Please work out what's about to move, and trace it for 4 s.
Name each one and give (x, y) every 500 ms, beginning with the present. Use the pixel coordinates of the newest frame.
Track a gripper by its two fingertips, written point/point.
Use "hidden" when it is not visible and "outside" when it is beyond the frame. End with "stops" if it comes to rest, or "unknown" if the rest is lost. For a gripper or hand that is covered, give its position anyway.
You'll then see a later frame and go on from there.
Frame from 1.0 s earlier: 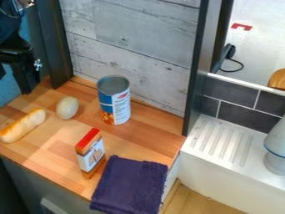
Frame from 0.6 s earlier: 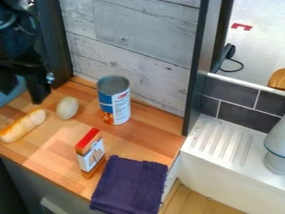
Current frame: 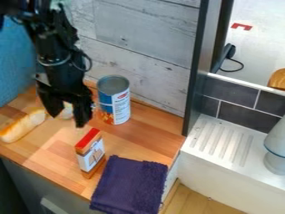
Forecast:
spice box with red lid: (90, 153) (90, 153) (90, 153) (92, 154) (92, 147) (114, 111) (132, 104) (144, 111) (147, 116)
black robot gripper: (54, 118)/(80, 127) (72, 128)/(98, 138) (81, 134)/(106, 145) (86, 140)/(101, 148) (86, 134)/(99, 142) (108, 98)/(120, 104) (125, 91)/(137, 96) (138, 100)/(150, 105) (141, 104)/(153, 109)

